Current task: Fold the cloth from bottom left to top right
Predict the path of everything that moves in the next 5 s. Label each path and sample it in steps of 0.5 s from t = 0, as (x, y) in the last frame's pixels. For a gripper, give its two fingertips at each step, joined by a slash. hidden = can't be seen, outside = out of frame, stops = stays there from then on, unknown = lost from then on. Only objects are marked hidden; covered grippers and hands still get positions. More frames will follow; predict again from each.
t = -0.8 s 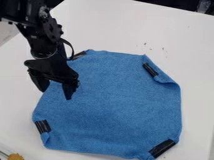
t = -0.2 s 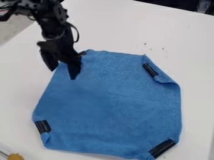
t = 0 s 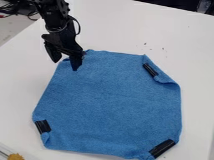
blue cloth with taped corners: (110, 104) (110, 104) (110, 104) (110, 104) (109, 103) (108, 102) (107, 100) (108, 103) (109, 106) (110, 108) (110, 109)
black robot gripper: (56, 62)/(75, 70) (60, 52)/(76, 60) (64, 49)/(79, 57) (68, 53)/(80, 60) (75, 56)/(79, 58) (76, 55)/(79, 57) (80, 46)/(84, 48) (90, 53)/(93, 55) (99, 70)/(102, 72) (105, 87)/(110, 88) (101, 93)/(115, 97)

